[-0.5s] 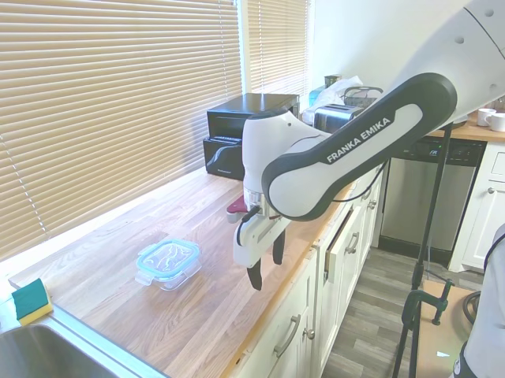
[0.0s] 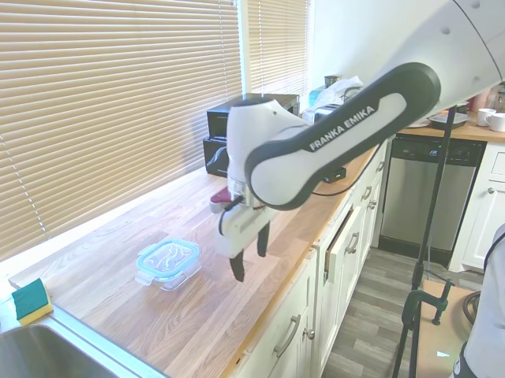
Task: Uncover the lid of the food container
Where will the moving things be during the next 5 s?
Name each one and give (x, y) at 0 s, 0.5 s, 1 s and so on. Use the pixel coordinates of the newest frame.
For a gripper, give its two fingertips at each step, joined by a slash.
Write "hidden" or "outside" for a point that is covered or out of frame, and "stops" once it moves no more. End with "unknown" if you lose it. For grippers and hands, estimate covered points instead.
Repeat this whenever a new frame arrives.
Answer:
clear container lid with blue rim: (168, 258) (168, 258) (168, 258) (168, 258) (168, 258) (168, 258) (168, 258) (168, 257) (168, 255) (168, 252) (171, 234)
gripper: (259, 256)/(240, 278) (195, 243)/(173, 269) (159, 256)/(141, 292) (154, 269)/(143, 308) (149, 262)/(140, 298) (154, 265)/(147, 301) (153, 262)/(147, 288) (152, 269)/(149, 281) (150, 274)/(150, 275) (147, 259)/(147, 259) (148, 224)/(148, 224)

